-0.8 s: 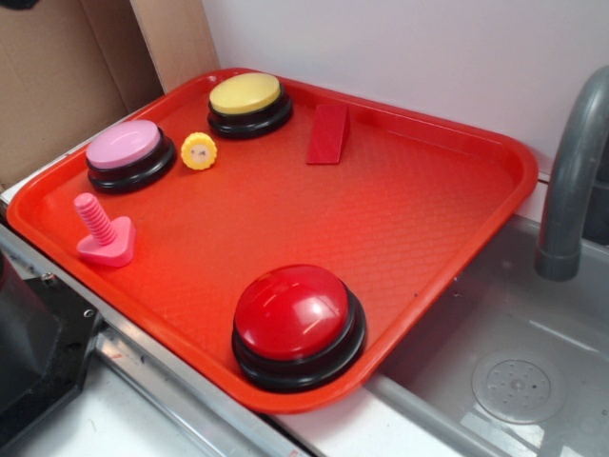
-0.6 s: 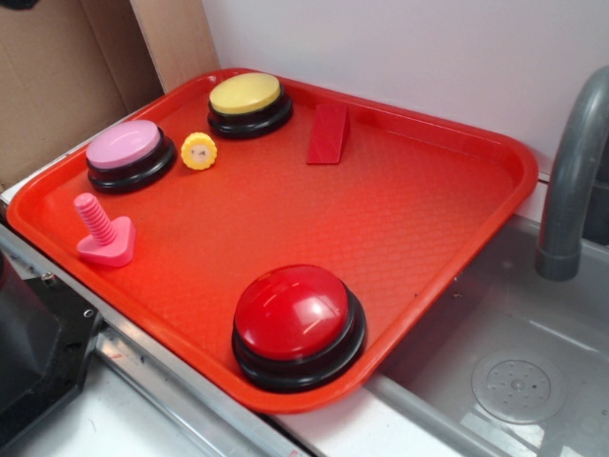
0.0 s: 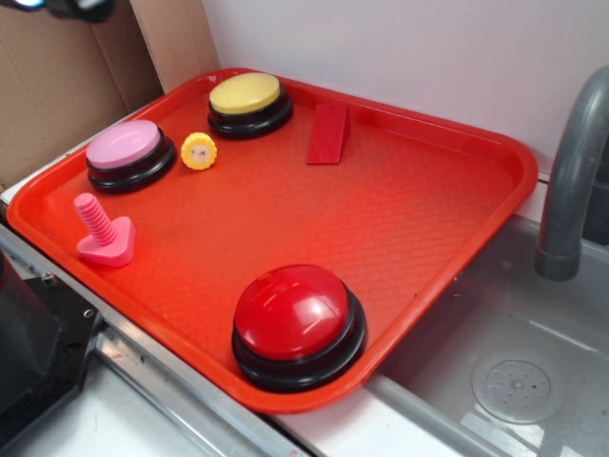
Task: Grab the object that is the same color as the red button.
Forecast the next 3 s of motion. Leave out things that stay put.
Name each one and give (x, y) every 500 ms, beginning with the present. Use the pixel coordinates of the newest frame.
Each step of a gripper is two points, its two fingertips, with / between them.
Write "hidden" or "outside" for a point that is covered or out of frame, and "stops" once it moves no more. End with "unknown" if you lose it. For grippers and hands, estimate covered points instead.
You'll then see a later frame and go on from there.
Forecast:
red wedge block: (328, 134) (328, 134) (328, 134) (328, 134) (330, 134) (315, 128) (273, 92)
robot's right gripper: (49, 9)/(105, 14) (192, 64)/(255, 60) (266, 109)/(330, 106) (305, 142)/(367, 140) (320, 140)/(375, 138) (316, 138)/(360, 140) (275, 89)/(320, 97)

